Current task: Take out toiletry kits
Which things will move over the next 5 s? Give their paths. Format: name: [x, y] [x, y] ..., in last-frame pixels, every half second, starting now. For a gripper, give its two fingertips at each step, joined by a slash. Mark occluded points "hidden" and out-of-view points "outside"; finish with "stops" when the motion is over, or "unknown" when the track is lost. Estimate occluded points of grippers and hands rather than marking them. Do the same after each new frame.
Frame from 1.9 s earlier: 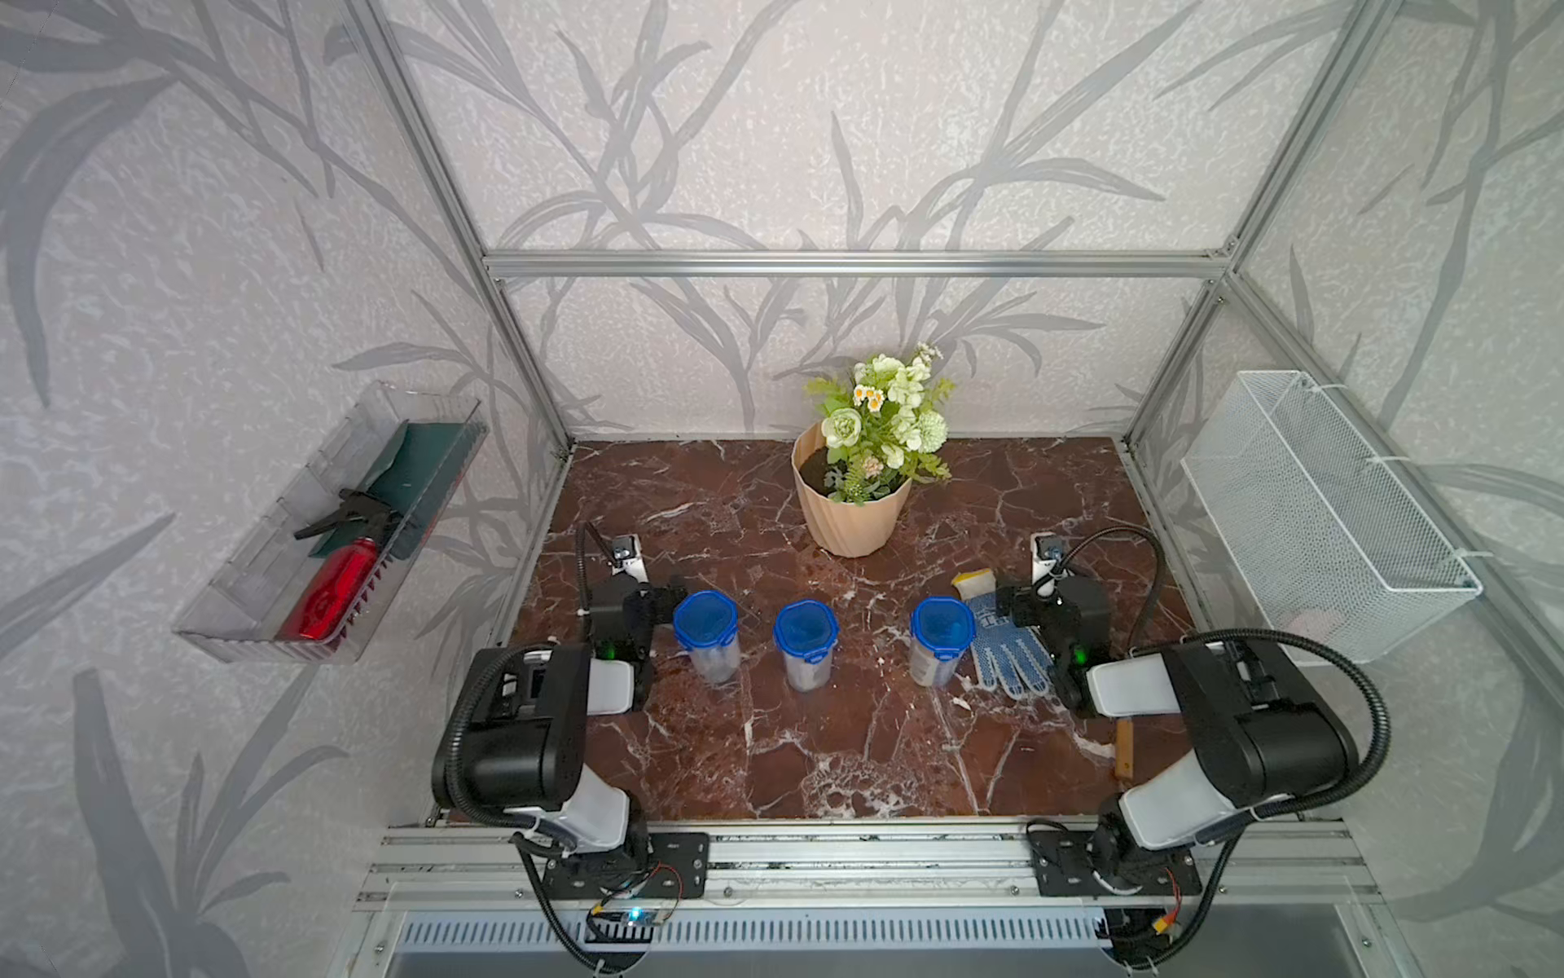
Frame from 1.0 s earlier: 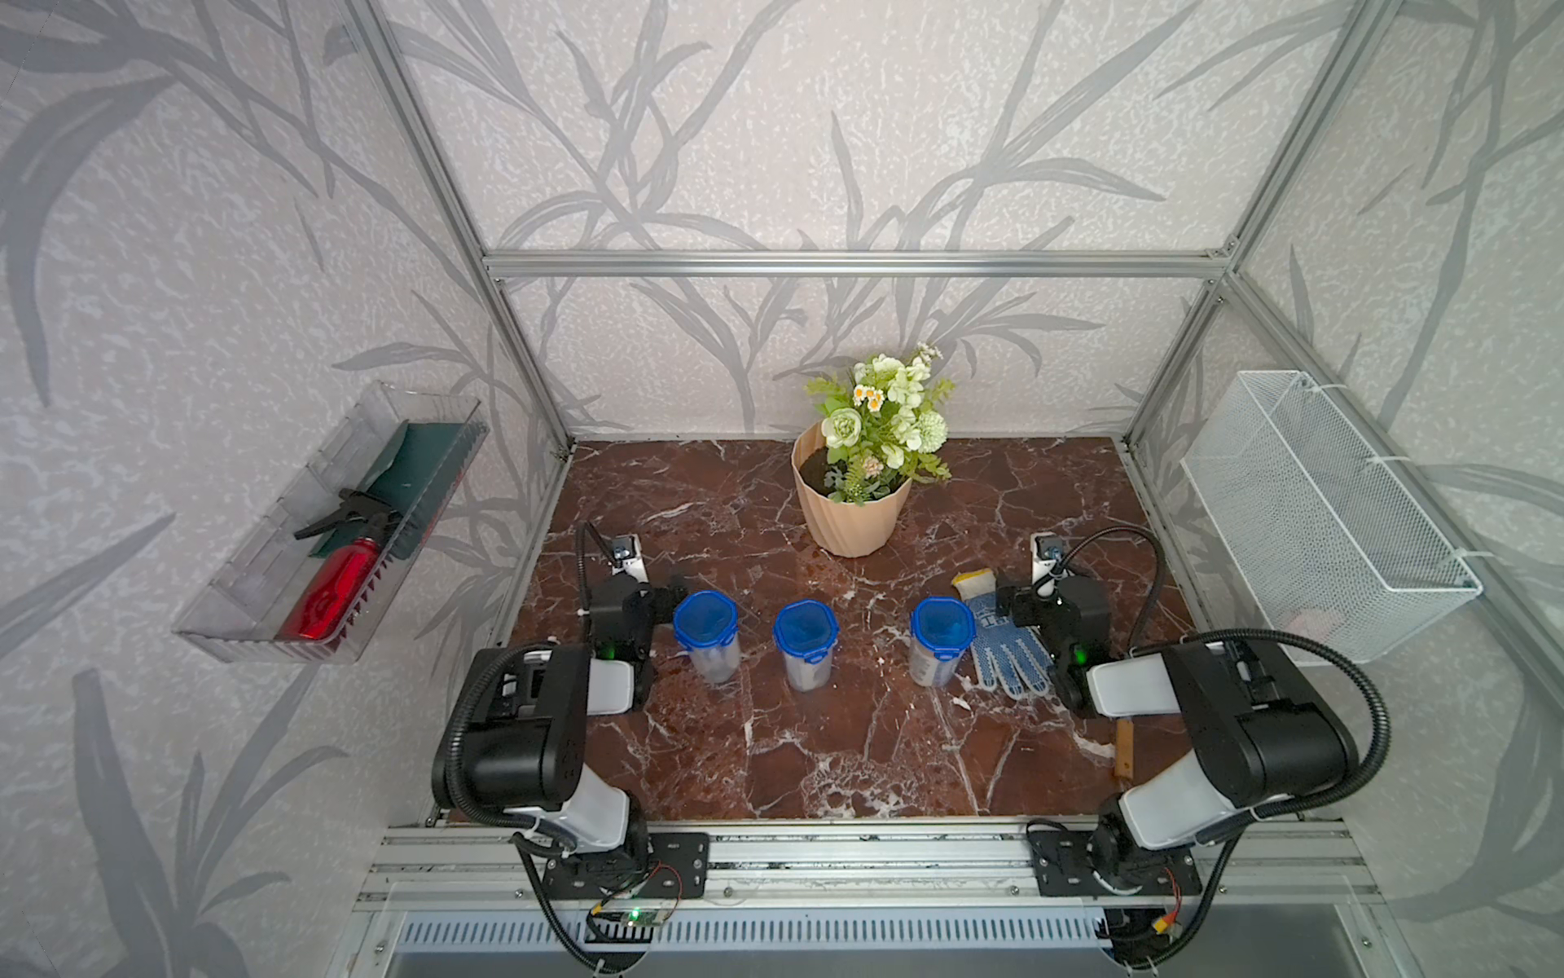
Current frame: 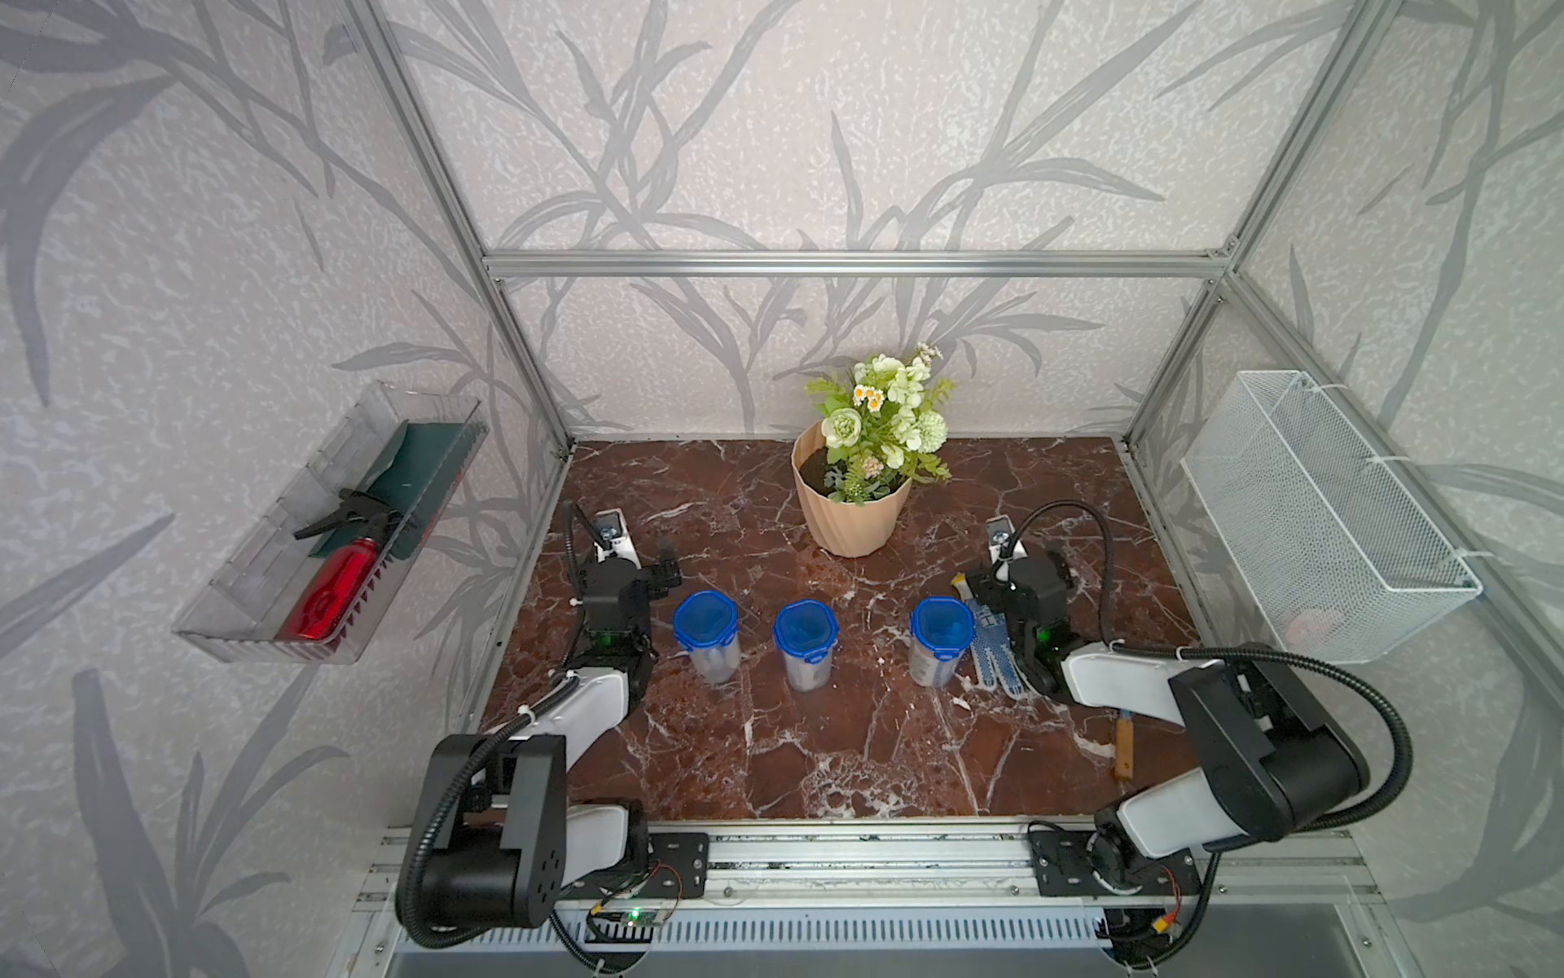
left gripper: [670, 550]/[679, 577] [662, 512]/[681, 540] [674, 499]/[693, 531] [715, 488]/[730, 522] [825, 531]/[828, 565] [897, 580]/[893, 616] [925, 593]/[916, 628] [940, 594]/[929, 628] [945, 602]/[935, 638] [953, 606]/[946, 641] [958, 609]/[948, 643]
right gripper: [968, 567]/[970, 597] [957, 566]/[961, 595] [964, 552]/[967, 589] [964, 596]/[969, 638] [941, 617]/[956, 654] [961, 605]/[976, 636] [962, 613]/[976, 639] stops

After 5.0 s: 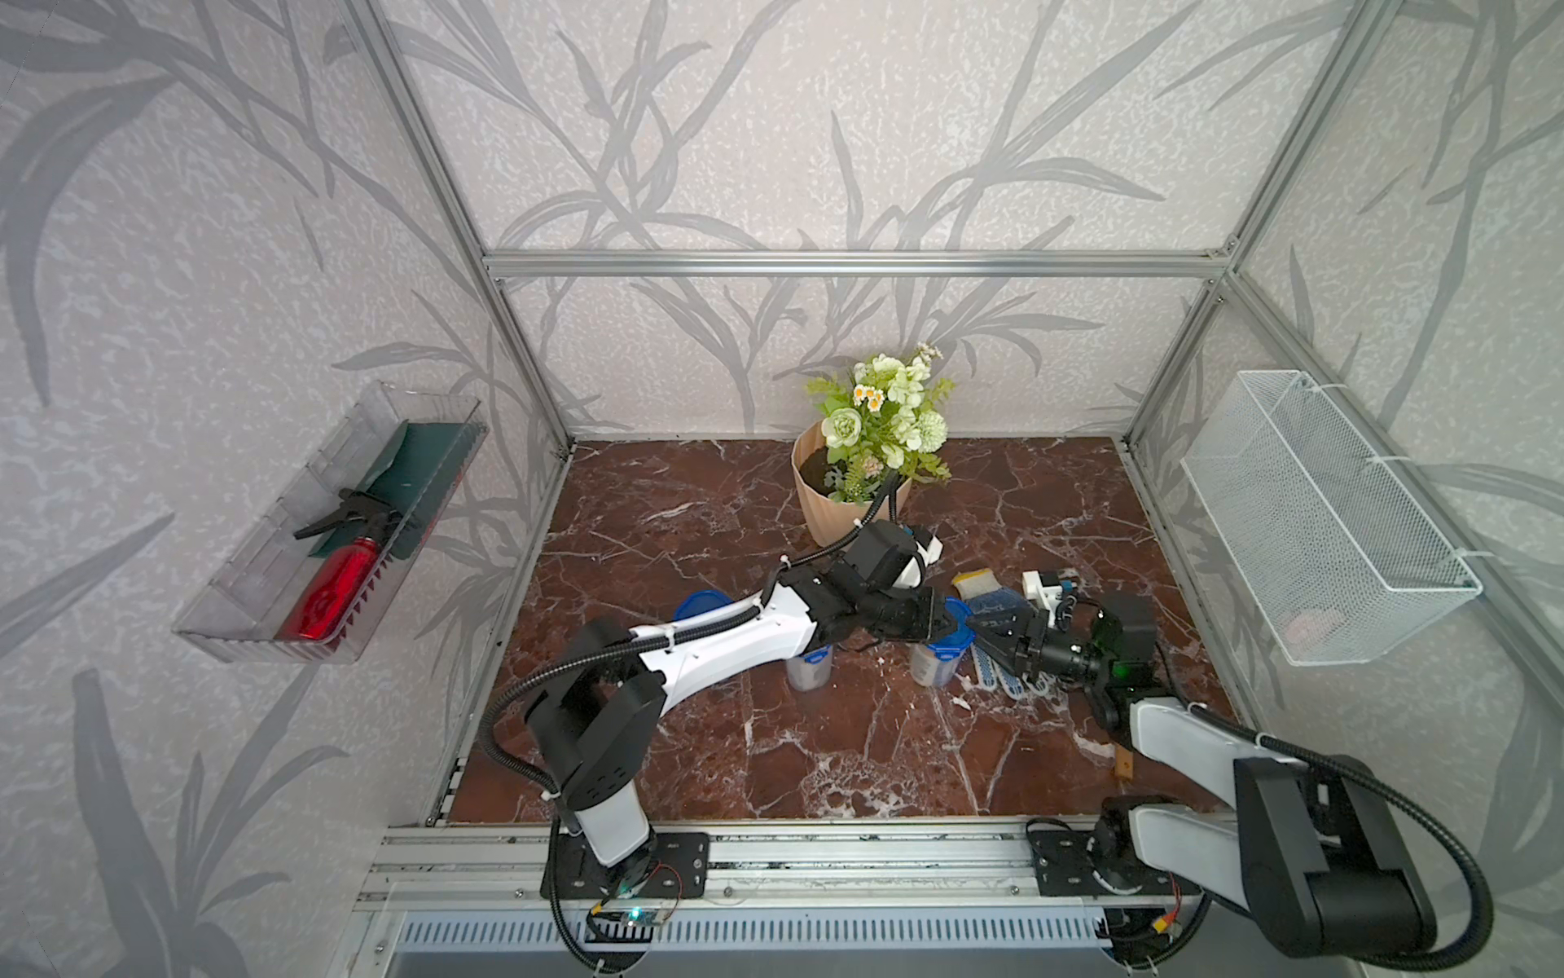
clear container with blue lid: [941, 641] [937, 634] [941, 630] [980, 627] [990, 635] [995, 641] [989, 643] [968, 633] [930, 619] [899, 614] [904, 621]
blue glove with yellow cuff: [1002, 636] [1002, 636] [1002, 636] [1018, 636] [1038, 639] [1049, 641] stops
left gripper: [958, 609]/[948, 643] [958, 607]/[948, 639] [956, 606]/[947, 638] [940, 609]/[931, 638] [934, 607]/[929, 636] [928, 593]/[926, 621] [921, 577]/[918, 606] [915, 569]/[914, 600] [914, 540]/[912, 570] [916, 543]/[914, 577] [914, 562]/[909, 594]
right gripper: [970, 616]/[980, 643] [966, 612]/[974, 639] [969, 611]/[978, 637] [986, 614]/[996, 639] [978, 616]/[981, 645] [974, 621]/[971, 654] [973, 618]/[959, 654] [967, 610]/[944, 641] [940, 611]/[910, 636] [914, 611]/[875, 616] [914, 626]/[875, 631]

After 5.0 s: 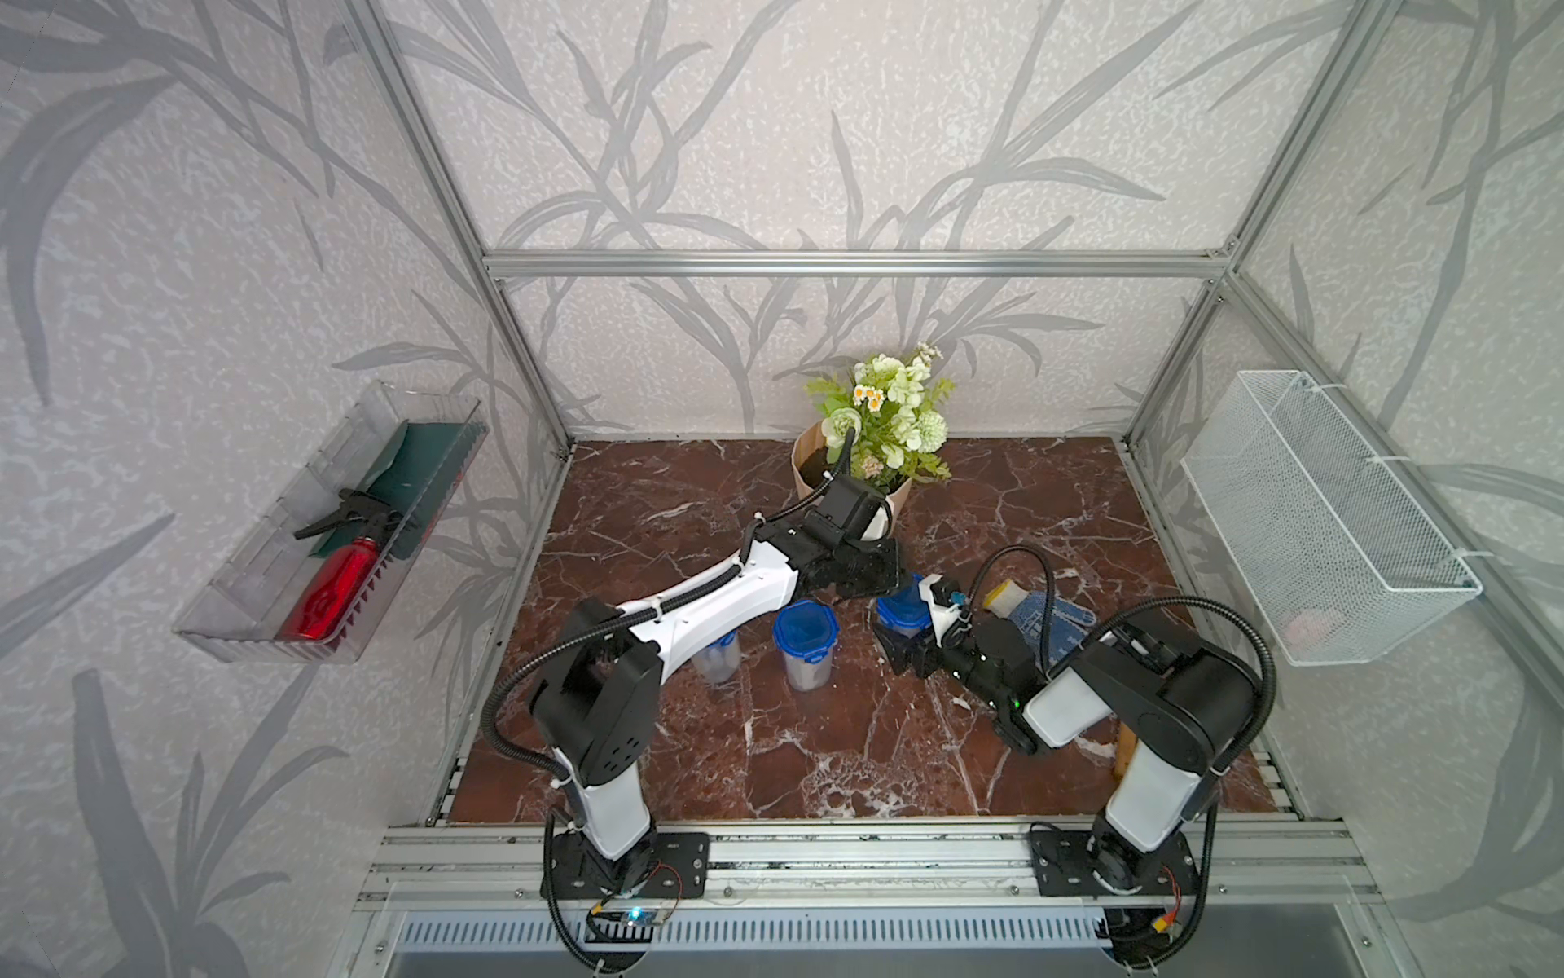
left gripper: [914, 562]/[909, 594] [913, 565]/[908, 598] [911, 567]/[907, 601] [914, 561]/[909, 594] [917, 555]/[912, 587] [919, 550]/[914, 582] [924, 567]/[918, 599] [924, 567]/[916, 598] [924, 565]/[916, 595] [924, 562]/[916, 592] [928, 535]/[923, 564]
right gripper: [914, 626]/[875, 631] [927, 636]/[897, 643] [941, 645]/[919, 655] [946, 627]/[937, 643] [951, 609]/[955, 631] [948, 599]/[963, 623] [939, 588]/[949, 612] [934, 582]/[944, 607] [936, 583]/[949, 608] [938, 584]/[953, 609] [940, 610]/[953, 641]

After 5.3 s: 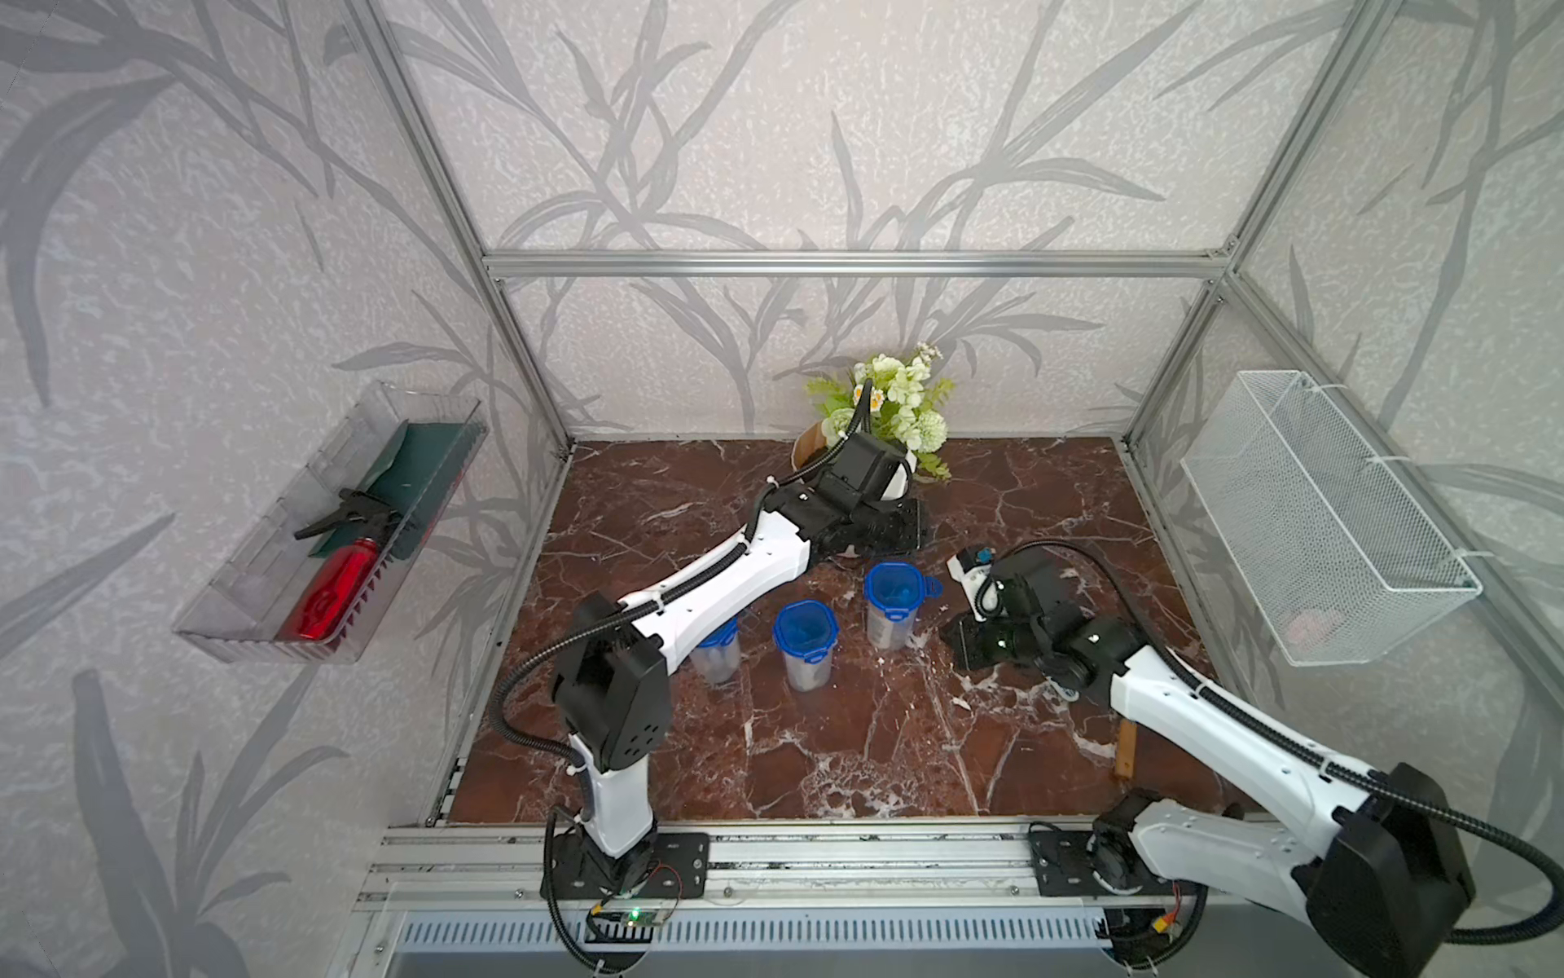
left gripper: [931, 518]/[926, 548] [897, 538]/[894, 572] [899, 539]/[895, 573] stops
right gripper: [941, 626]/[953, 660] [931, 582]/[936, 621] [924, 550]/[932, 585] [924, 564]/[935, 596] [914, 581]/[925, 608] [910, 578]/[921, 605] stops

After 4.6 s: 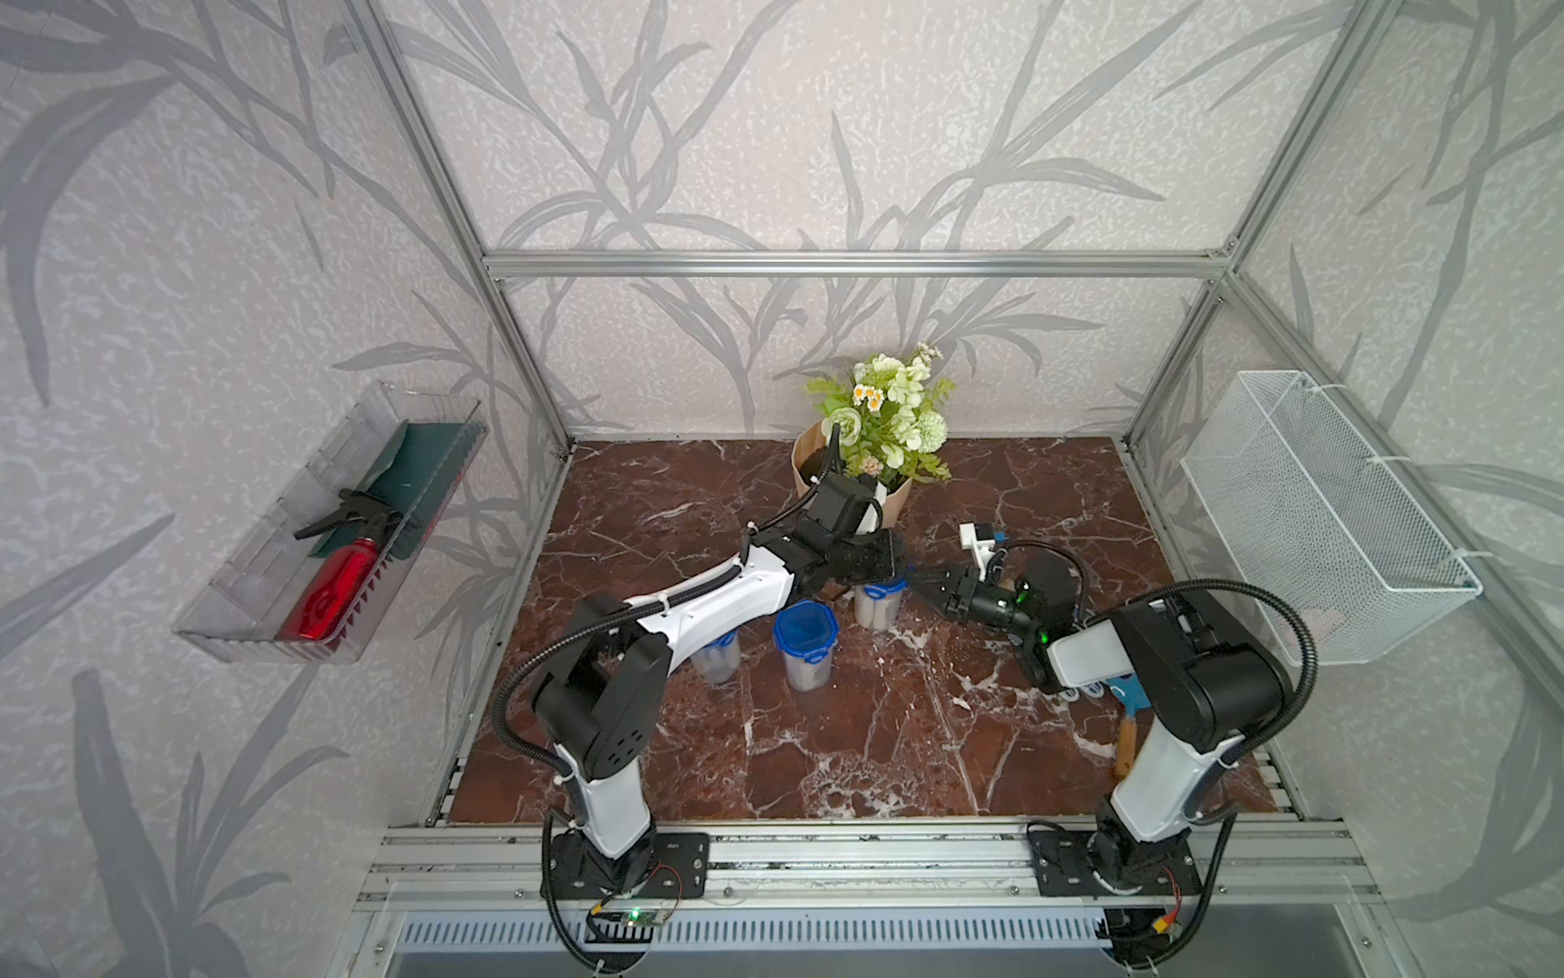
left gripper: [911, 550]/[907, 579] [904, 549]/[900, 579] [900, 547]/[897, 579] [900, 545]/[895, 577] [886, 543]/[883, 576] [873, 541]/[870, 575] [877, 535]/[875, 568] [887, 534]/[885, 567] [882, 548]/[882, 579] [902, 560]/[897, 592] [877, 537]/[875, 574]
right gripper: [907, 572]/[919, 597] [908, 571]/[920, 595] [915, 568]/[927, 593] [928, 562]/[940, 587] [926, 558]/[935, 588] [924, 554]/[931, 589] [924, 570]/[930, 606] [922, 580]/[928, 618] [921, 550]/[926, 587] [921, 531]/[926, 567] [933, 566]/[938, 605]

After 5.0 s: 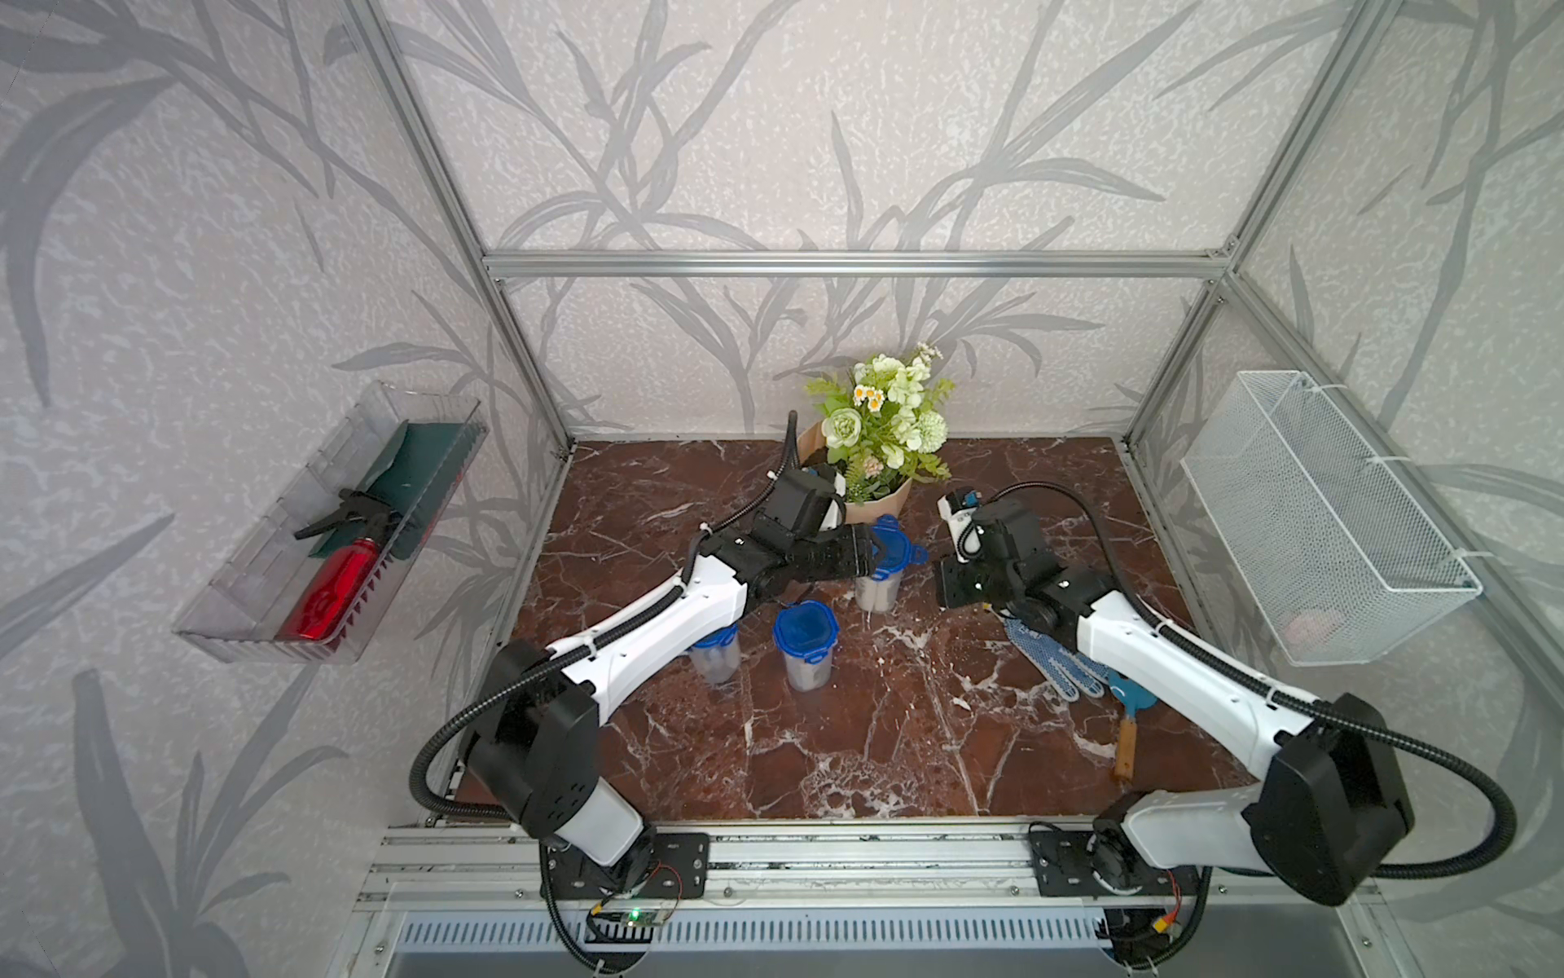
clear container with blue lid: [882, 565] [881, 563] [880, 562] [880, 561] [877, 564] [869, 578] [870, 603] [875, 613] [880, 617] [891, 626] [927, 621]
left gripper: [877, 538]/[875, 575] [877, 526]/[875, 560] [879, 522]/[877, 554] [886, 536]/[884, 570] [896, 557]/[894, 588] [900, 553]/[898, 584] [906, 531]/[903, 563] [907, 563]/[904, 598] [893, 590]/[905, 623] [886, 607]/[912, 635] [917, 606]/[943, 636]
right gripper: [934, 567]/[938, 606] [920, 548]/[925, 586] [912, 534]/[917, 570] [913, 531]/[918, 569] [909, 531]/[914, 569] [907, 531]/[912, 568] [921, 552]/[928, 586] [942, 572]/[954, 602] [948, 582]/[960, 609] [953, 584]/[966, 611] [988, 568]/[1000, 600]

